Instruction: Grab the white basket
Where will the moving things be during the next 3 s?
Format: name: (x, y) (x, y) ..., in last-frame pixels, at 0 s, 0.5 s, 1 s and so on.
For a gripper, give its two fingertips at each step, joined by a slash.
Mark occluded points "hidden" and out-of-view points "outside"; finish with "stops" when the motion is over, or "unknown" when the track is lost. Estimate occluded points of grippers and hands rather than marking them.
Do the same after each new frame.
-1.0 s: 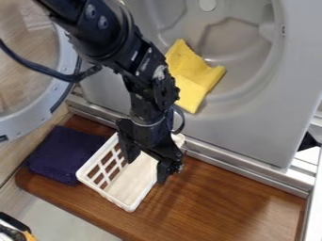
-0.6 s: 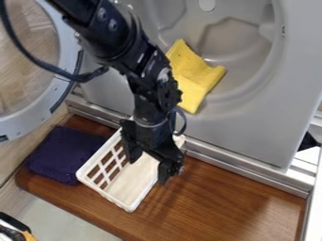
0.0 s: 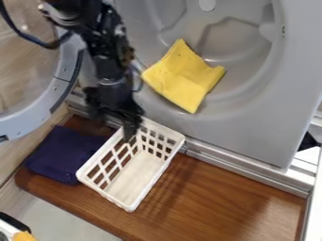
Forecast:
black robot gripper: (97, 124)/(127, 140) (83, 128)/(112, 142) (79, 129)/(110, 140) (78, 128)/(110, 139) (87, 124)/(115, 137) (103, 118)/(130, 133) (112, 121)/(141, 135)

